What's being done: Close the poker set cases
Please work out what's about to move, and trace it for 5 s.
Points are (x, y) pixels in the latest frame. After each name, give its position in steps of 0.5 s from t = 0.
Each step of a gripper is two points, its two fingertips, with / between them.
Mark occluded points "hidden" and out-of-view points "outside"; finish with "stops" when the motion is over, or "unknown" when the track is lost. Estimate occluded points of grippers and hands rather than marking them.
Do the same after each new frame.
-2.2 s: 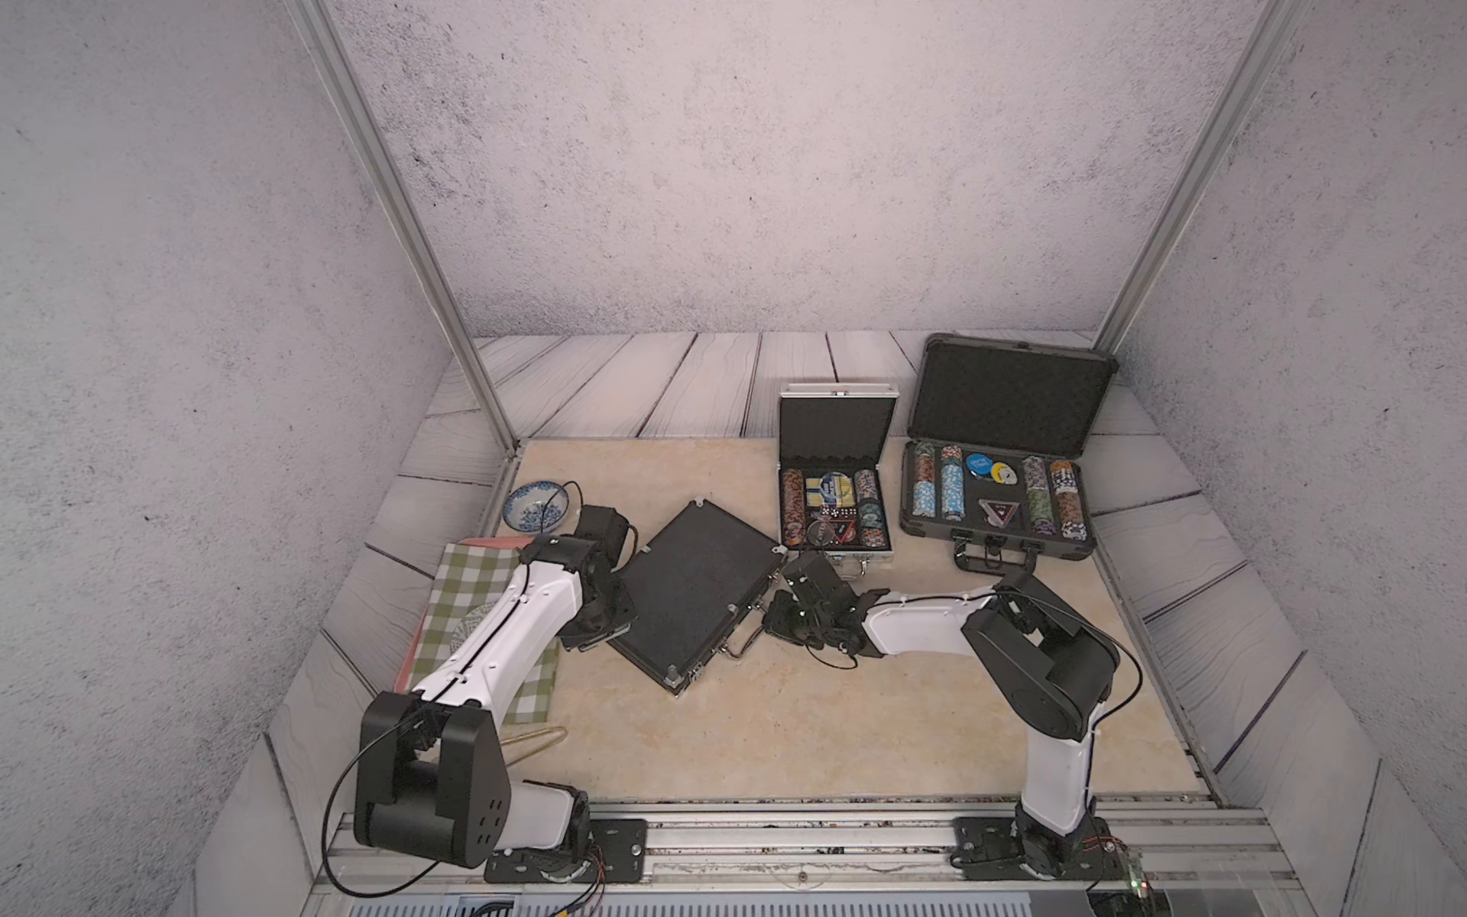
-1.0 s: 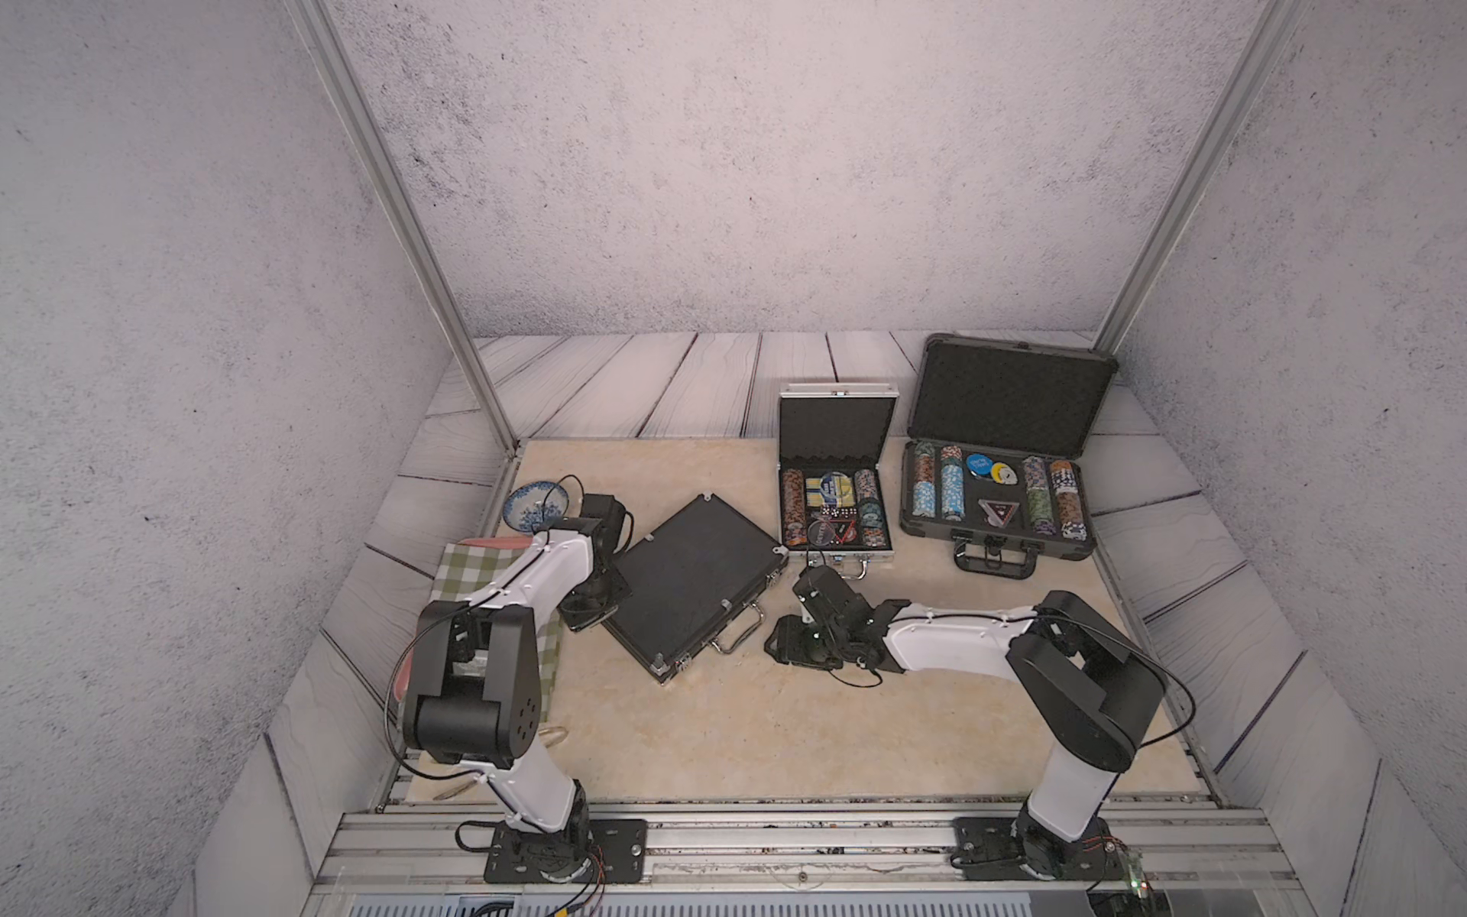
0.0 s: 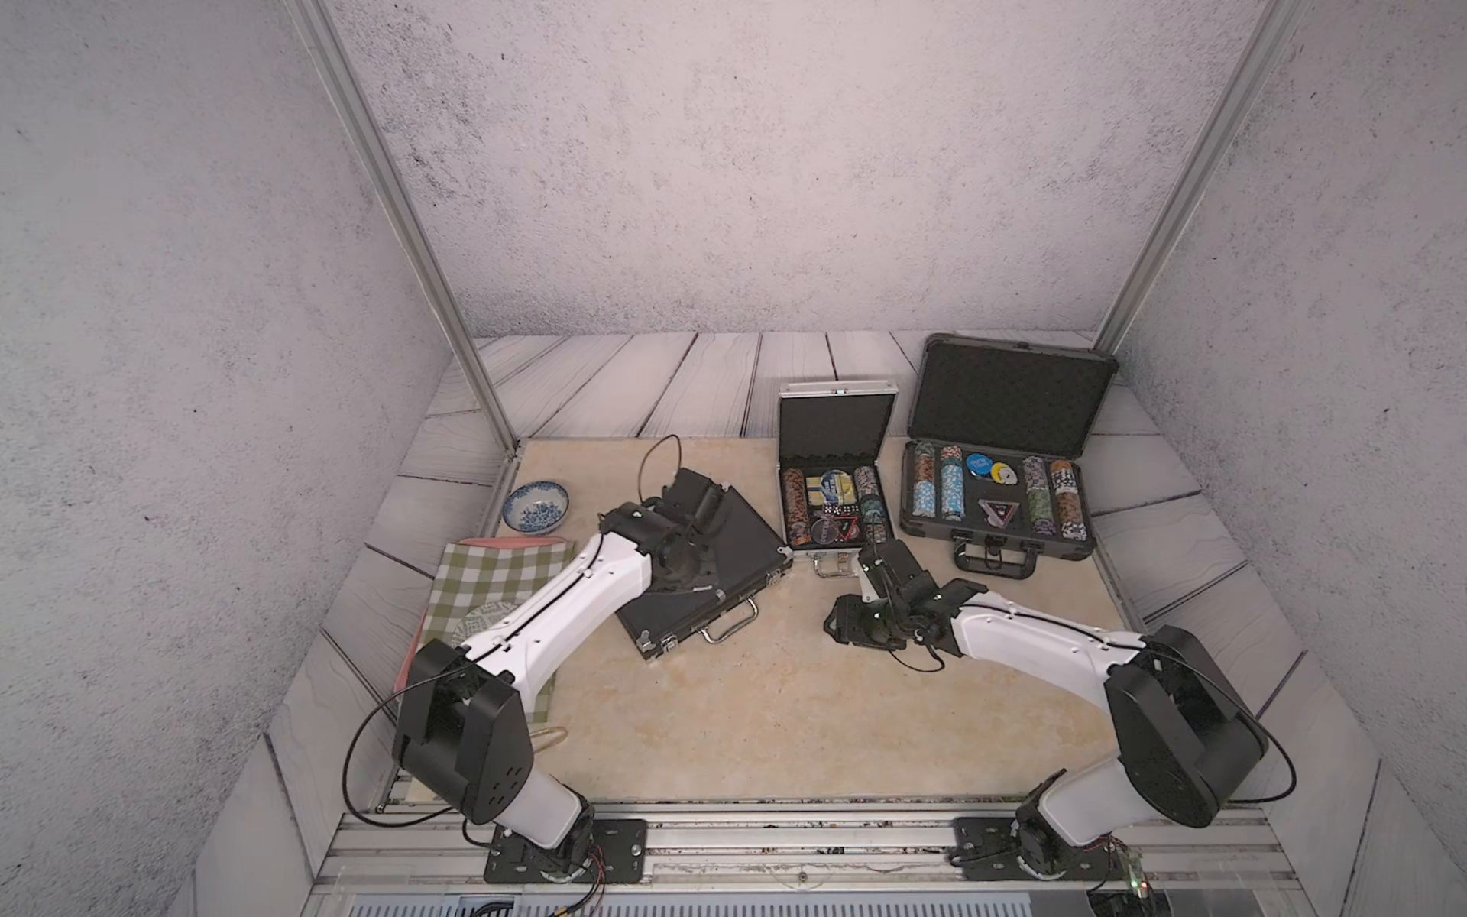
black poker case with silver handle: (690, 571) (690, 571) (689, 569) (683, 556) (673, 536) (668, 517) (660, 499) (655, 491) (652, 486) stops
robot's left gripper: (677, 575)/(698, 572) (735, 614)/(757, 612) (744, 605)/(759, 602) (739, 604)/(749, 601) (709, 584)/(719, 584) (694, 567)/(704, 568) (683, 544)/(693, 545) (672, 531)/(681, 531) (663, 531)/(681, 532) (704, 520)/(723, 519) (767, 529)/(784, 529)
robot's right gripper: (825, 626)/(852, 630) (835, 626)/(861, 632) (839, 631)/(866, 636) (843, 636)/(870, 641) (838, 632)/(864, 638) (837, 633)/(863, 639) (839, 635)/(866, 642) (842, 640)/(868, 646) (844, 641)/(871, 647) stops

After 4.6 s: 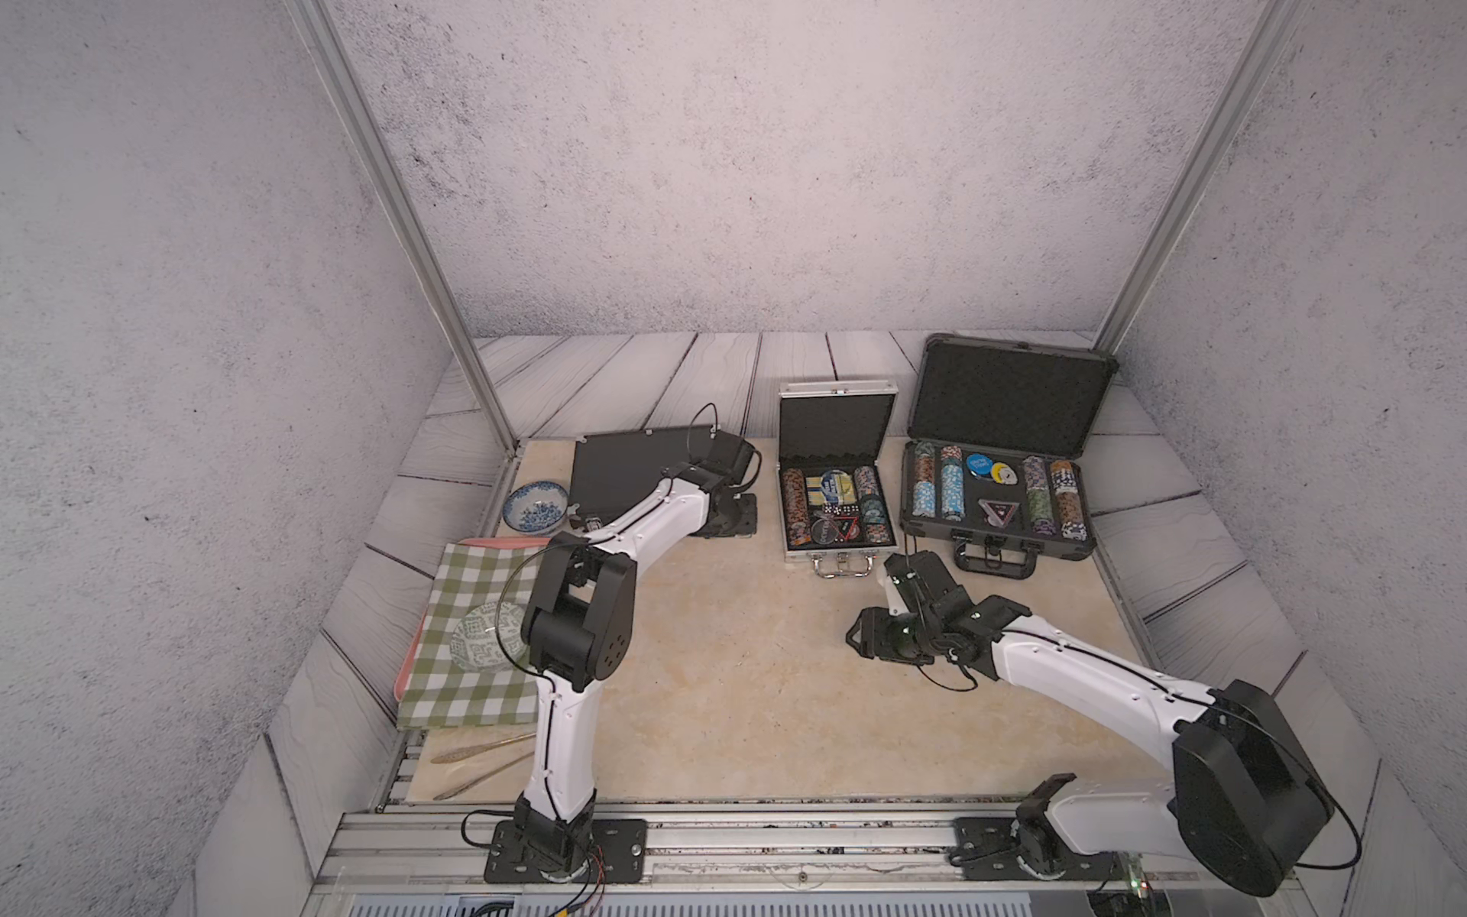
small silver poker case: (837, 479) (837, 479) (837, 479) (837, 479) (837, 479) (837, 479) (834, 481) (806, 505) (795, 543) (793, 567) (793, 571)
robot's left gripper: (727, 525)/(745, 524) (767, 535)/(783, 534) (771, 534)/(784, 532) (773, 536)/(785, 535) (780, 528)/(791, 526) (782, 538)/(790, 537) (778, 537)/(781, 537) (747, 563)/(751, 562) (734, 606)/(737, 606) (732, 637)/(736, 636) (714, 637)/(732, 636)
robot's right gripper: (848, 637)/(876, 642) (855, 637)/(884, 642) (857, 641)/(886, 646) (857, 643)/(886, 648) (856, 644)/(885, 649) (856, 644)/(885, 650) (858, 644)/(887, 649) (876, 606)/(909, 610) (876, 589)/(910, 594) stops

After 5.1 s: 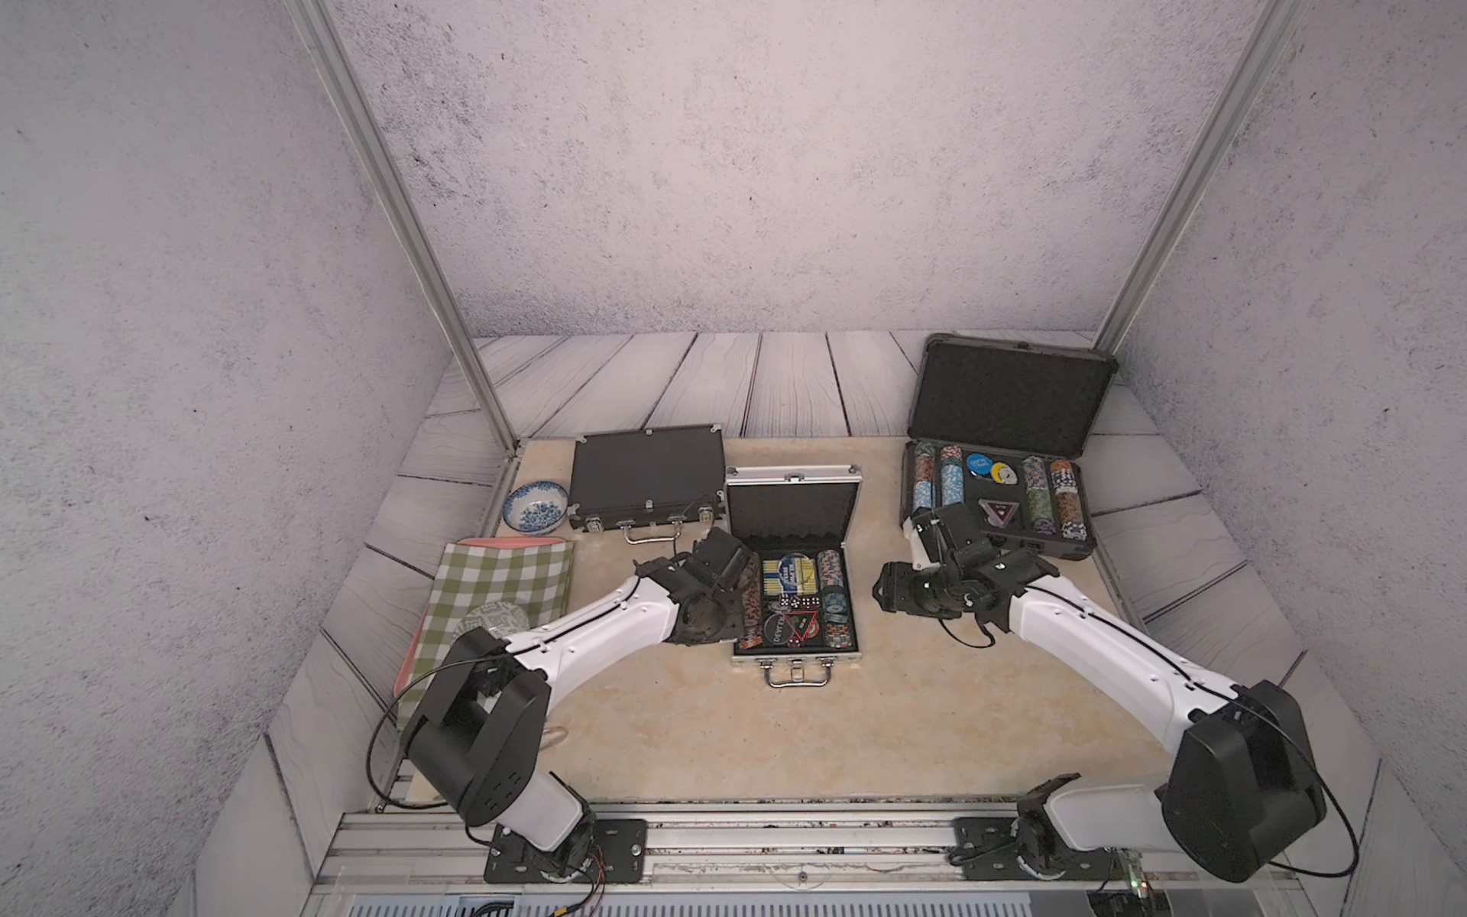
small silver poker case: (793, 571) (793, 571) (793, 571) (793, 571) (793, 574) (793, 587) (795, 598) stops
robot's left gripper: (710, 628)/(729, 626) (691, 563)/(711, 552) (702, 510)/(719, 492) (715, 488)/(730, 472) (721, 487)/(735, 473) (721, 509)/(734, 495) (717, 515)/(731, 501) (709, 528)/(726, 516) (721, 546)/(741, 538) (766, 583)/(774, 583) (754, 620)/(758, 621)
robot's right gripper: (874, 591)/(908, 596) (867, 586)/(899, 593) (852, 560)/(879, 573) (856, 509)/(873, 528) (852, 508)/(867, 527) (849, 533)/(862, 553) (850, 556)/(862, 578) (854, 568)/(866, 590) (859, 594)/(872, 617) (867, 595)/(885, 613) (834, 563)/(852, 570)

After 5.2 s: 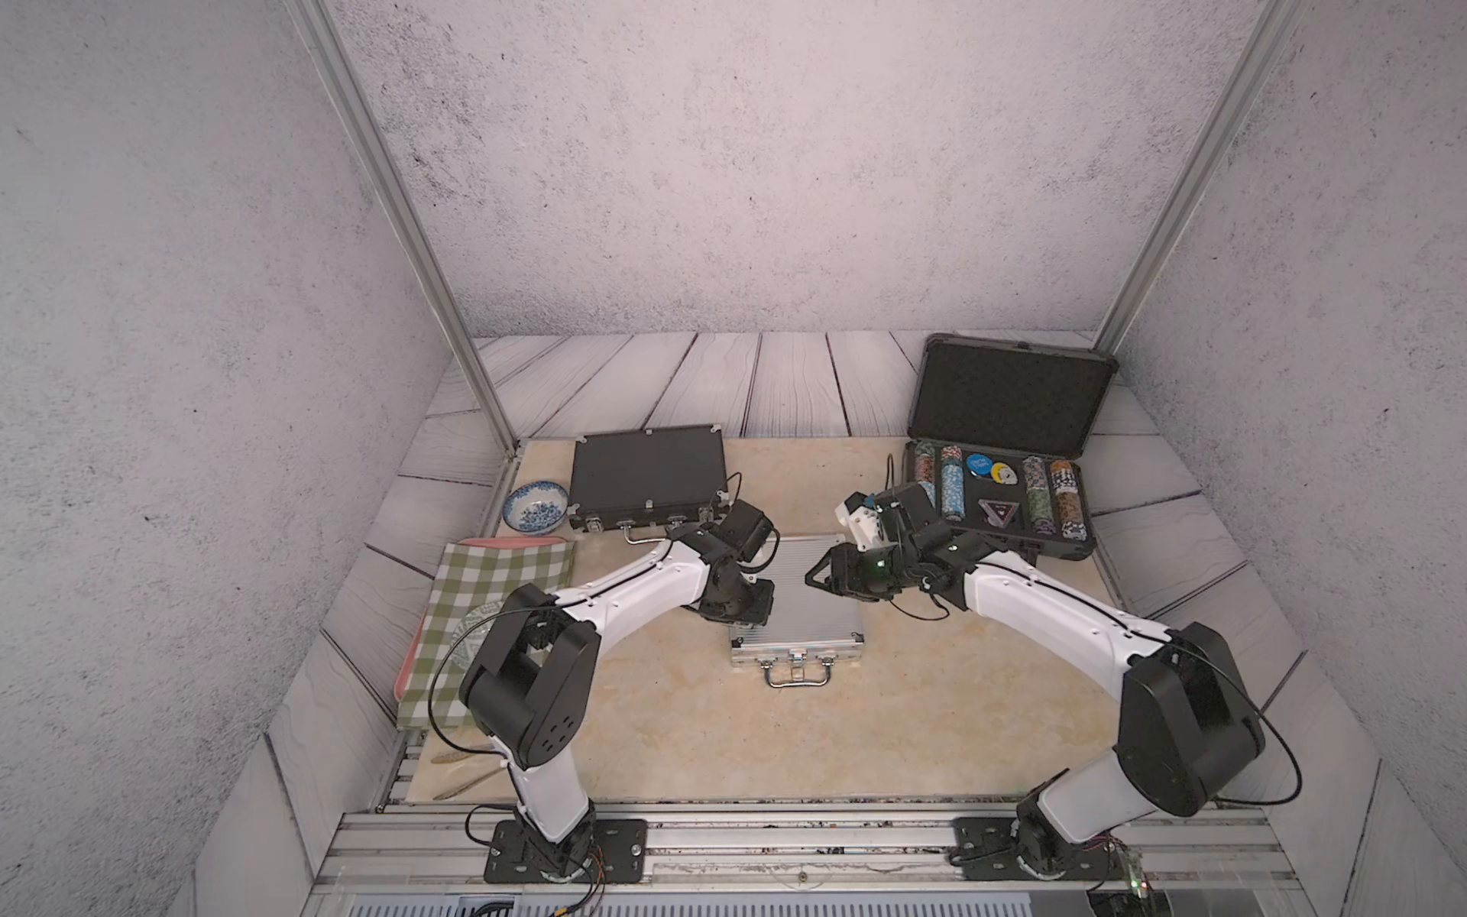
robot's left gripper: (754, 621)/(757, 621) (749, 623)/(756, 625) (777, 677)/(803, 678) (783, 670)/(810, 668) (789, 670)/(818, 667) (796, 669)/(821, 662) (798, 663)/(822, 654) (800, 656)/(823, 647) (784, 653)/(808, 645) (744, 610)/(776, 615) (711, 606)/(743, 604)
robot's right gripper: (807, 578)/(825, 582) (795, 617)/(811, 620) (796, 612)/(810, 616) (797, 611)/(811, 616) (798, 610)/(812, 614) (798, 610)/(812, 614) (799, 610)/(812, 615) (799, 610)/(812, 615) (799, 610)/(812, 615) (801, 610)/(815, 614) (810, 611)/(830, 616)

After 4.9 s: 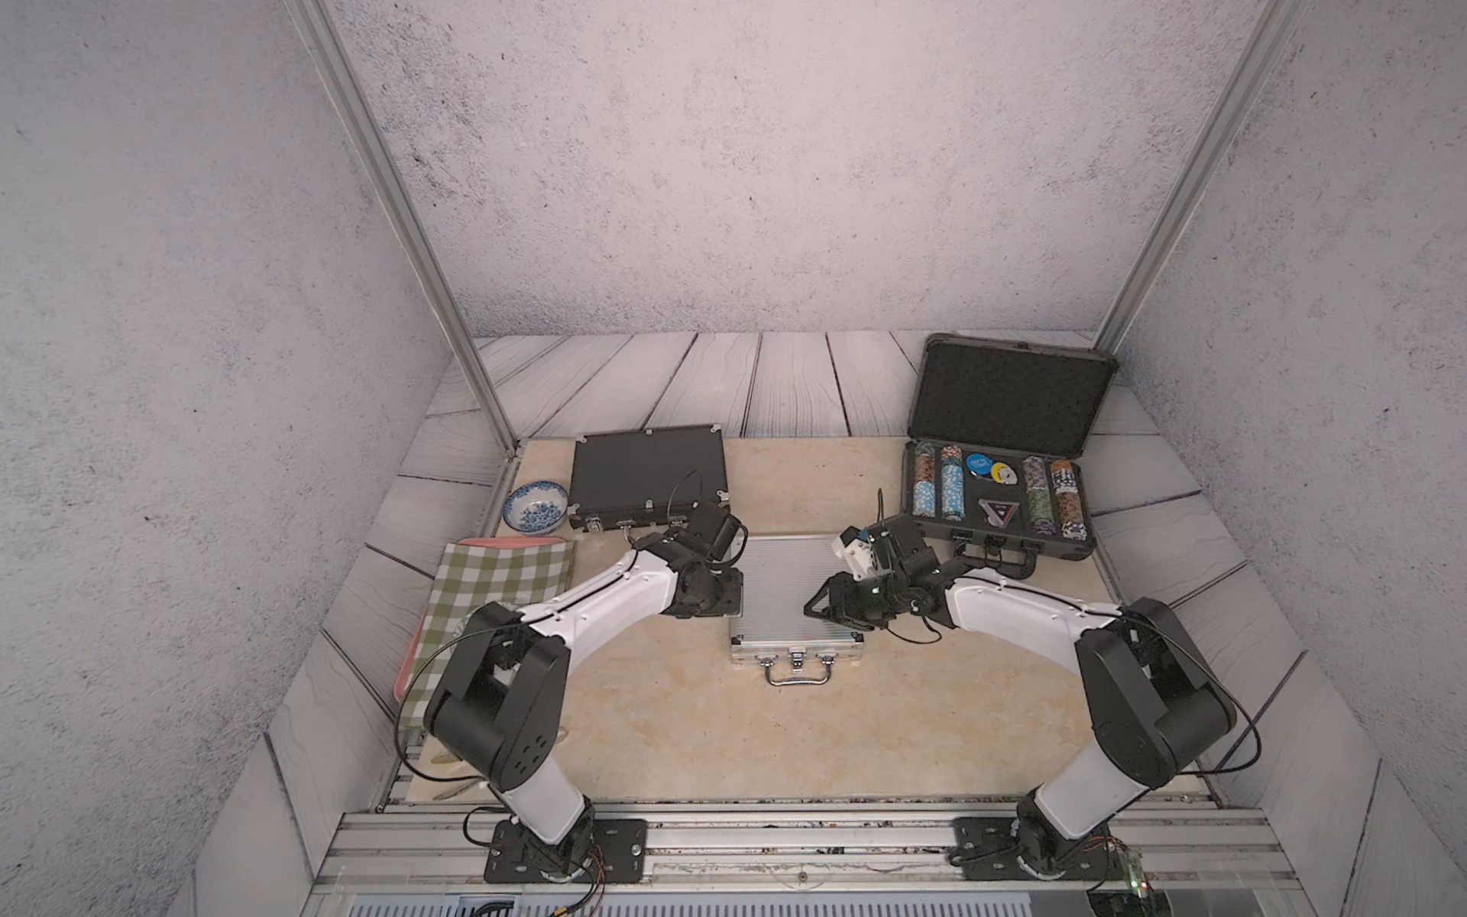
small silver poker case: (793, 601) (800, 601) (830, 602) (841, 603) (840, 603) (839, 603) stops
robot's left gripper: (704, 603)/(737, 602) (735, 617)/(761, 608) (783, 634)/(808, 623) (783, 632)/(805, 623) (779, 630)/(800, 622) (777, 630)/(797, 623) (776, 630)/(793, 624) (769, 628)/(786, 622) (762, 628)/(782, 622) (734, 639)/(755, 635) (725, 639)/(745, 636)
robot's right gripper: (807, 611)/(824, 616) (831, 616)/(859, 624) (847, 626)/(886, 645) (856, 643)/(886, 677) (849, 631)/(874, 668) (844, 630)/(867, 668) (843, 628)/(864, 663) (838, 623)/(856, 654) (838, 618)/(867, 634) (872, 651)/(900, 653) (882, 660)/(908, 660)

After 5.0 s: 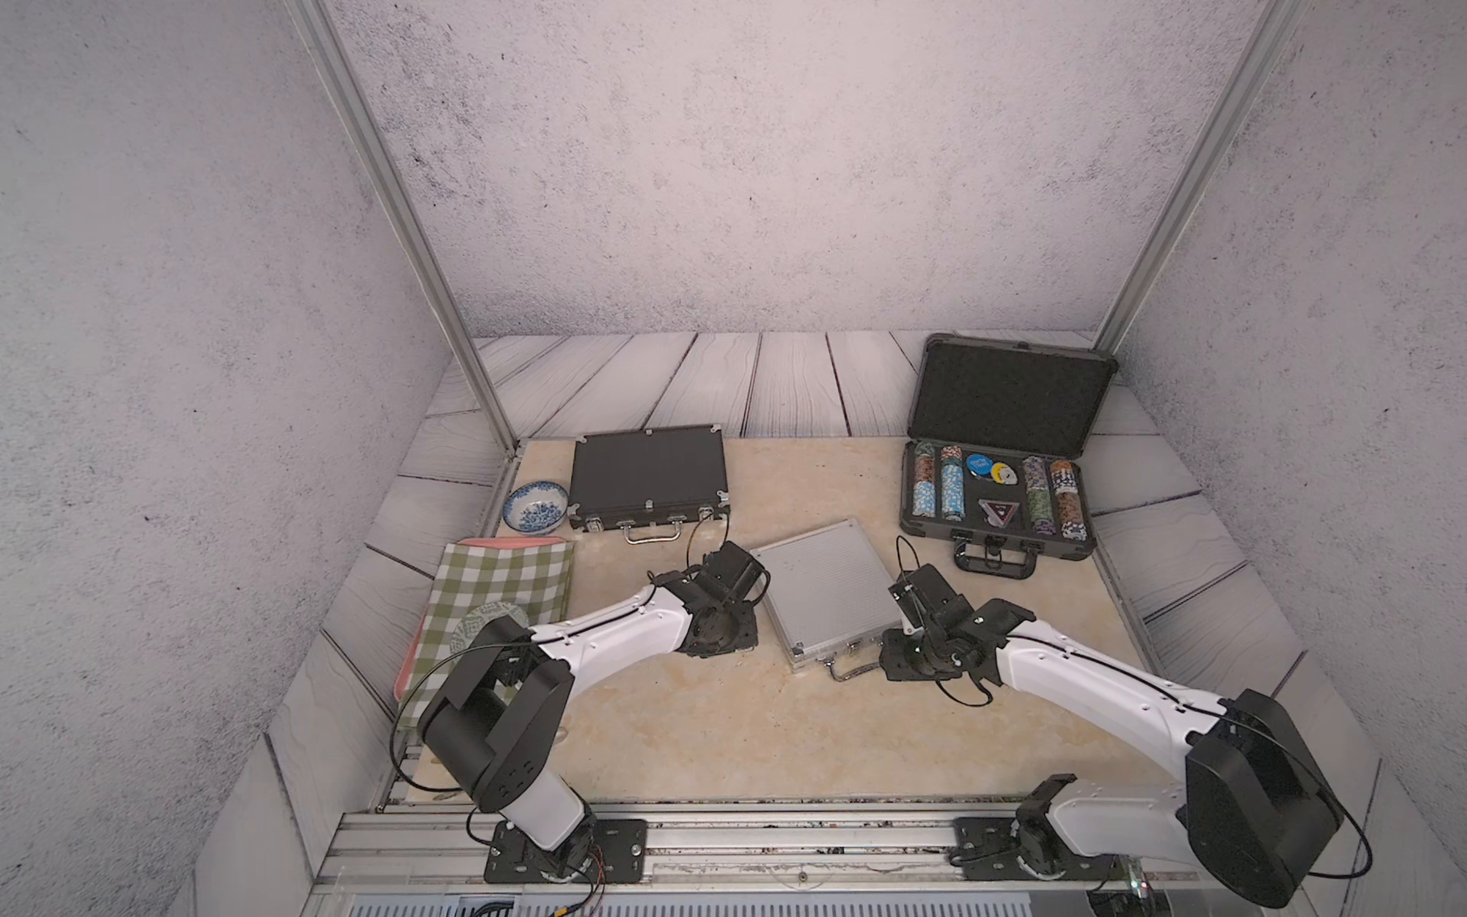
small silver poker case: (830, 596) (830, 595) (829, 594) (831, 589) (836, 582) (835, 580) (833, 575) (819, 549) (814, 530) (806, 513) (795, 495)
robot's left gripper: (725, 639)/(746, 636) (722, 637)/(743, 634) (720, 633)/(741, 629) (717, 633)/(739, 629) (715, 630)/(736, 627) (714, 630)/(736, 627) (712, 630)/(734, 626) (692, 615)/(714, 610) (678, 618)/(700, 612) stops
robot's right gripper: (882, 660)/(908, 660) (879, 655)/(900, 656) (874, 649)/(891, 650) (870, 646)/(882, 648) (874, 653)/(893, 657) (875, 647)/(887, 650) (871, 640)/(877, 643) (847, 613)/(853, 616) (842, 590)/(848, 591) (837, 570)/(844, 570) (826, 550)/(834, 550)

